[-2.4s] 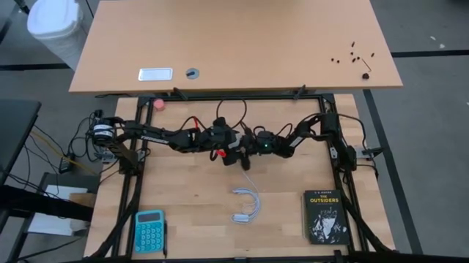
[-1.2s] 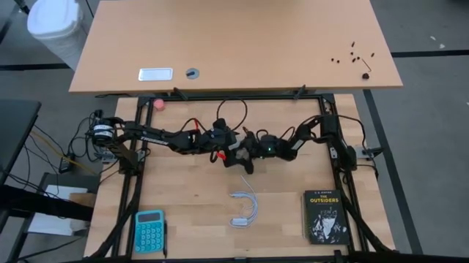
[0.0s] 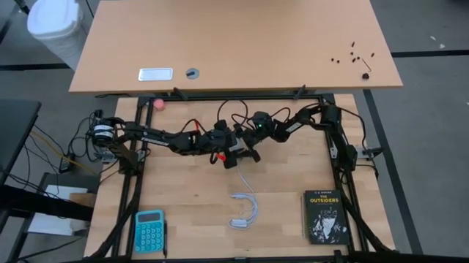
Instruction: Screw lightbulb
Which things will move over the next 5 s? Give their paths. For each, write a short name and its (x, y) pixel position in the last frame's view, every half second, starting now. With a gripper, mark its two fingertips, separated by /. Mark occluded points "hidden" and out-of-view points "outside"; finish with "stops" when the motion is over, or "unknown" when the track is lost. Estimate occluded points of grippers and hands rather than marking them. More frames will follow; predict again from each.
white power cord with switch: (245, 205) (245, 205) (243, 206) (240, 210) (235, 213) (234, 213) (234, 214) (233, 216) (233, 216) (232, 216) (226, 212)
robot's right gripper: (233, 158)/(227, 147) (232, 154)/(229, 148) (230, 154)/(228, 148) (232, 155)/(233, 148) (235, 152)/(239, 146) (232, 160)/(235, 149) (238, 162)/(234, 150) (237, 165)/(230, 154) (236, 164)/(230, 155) (234, 161)/(230, 155) (233, 157)/(232, 150)

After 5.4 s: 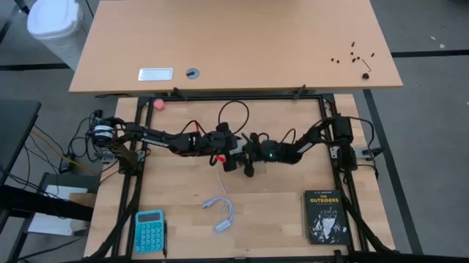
white power cord with switch: (221, 207) (216, 202) (212, 203) (212, 203) (212, 203) (212, 203) (211, 203) (204, 193) (200, 186) (196, 183) (196, 183)
robot's right gripper: (233, 158)/(235, 150) (235, 153)/(240, 146) (233, 164)/(233, 151) (240, 162)/(234, 150) (237, 162)/(231, 152) (237, 164)/(231, 154) (233, 160)/(230, 154) (228, 153)/(228, 146) (228, 151)/(231, 145) (229, 160)/(231, 148) (243, 154)/(241, 139)

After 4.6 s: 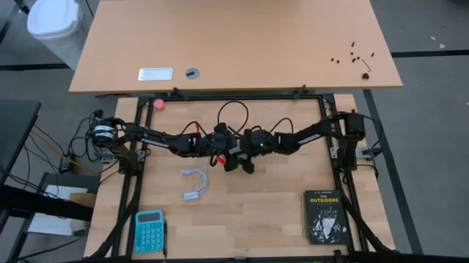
white power cord with switch: (196, 183) (196, 183) (196, 183) (196, 183) (196, 183) (196, 183) (196, 182) (196, 177) (196, 172) stops
robot's right gripper: (232, 161)/(233, 147) (245, 151)/(244, 136) (250, 155)/(247, 142) (241, 157)/(237, 145) (237, 159)/(231, 147) (236, 161)/(229, 152) (234, 158)/(230, 153) (231, 160)/(228, 154) (235, 158)/(233, 151) (232, 160)/(231, 152) (230, 159)/(231, 151)

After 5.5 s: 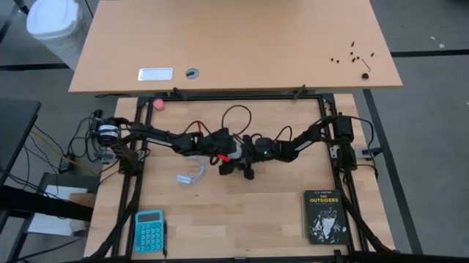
robot's left gripper: (240, 146)/(241, 160) (241, 143)/(243, 159) (240, 144)/(243, 160) (236, 148)/(240, 164) (236, 147)/(240, 163) (239, 143)/(242, 158) (242, 142)/(244, 156) (246, 142)/(248, 157) (249, 139)/(251, 153) (247, 138)/(250, 154) (233, 158)/(237, 171)
robot's right gripper: (230, 164)/(230, 154) (232, 164)/(231, 151) (232, 163)/(232, 149) (236, 162)/(236, 148) (236, 160)/(236, 146) (236, 161)/(236, 146) (238, 158)/(238, 144) (236, 158)/(236, 144) (237, 155)/(237, 148) stops

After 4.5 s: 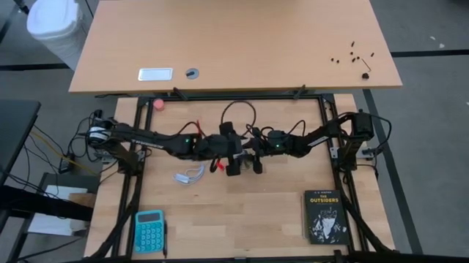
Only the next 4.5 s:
white light bulb: (236, 149) (236, 149) (235, 150) (235, 148) (237, 148) (242, 150) (249, 147) stops
robot's left gripper: (247, 138)/(250, 154) (233, 158)/(237, 171) (219, 161)/(225, 172) (227, 161)/(233, 171) (228, 151)/(235, 161) (230, 141)/(239, 150) (235, 139)/(244, 148) (233, 141)/(242, 151) (229, 150)/(238, 160) (235, 157)/(241, 167)
robot's right gripper: (237, 155)/(237, 148) (237, 155)/(237, 149) (237, 155)/(237, 148) (236, 153)/(236, 146) (242, 152)/(242, 145) (244, 155)/(244, 148) stops

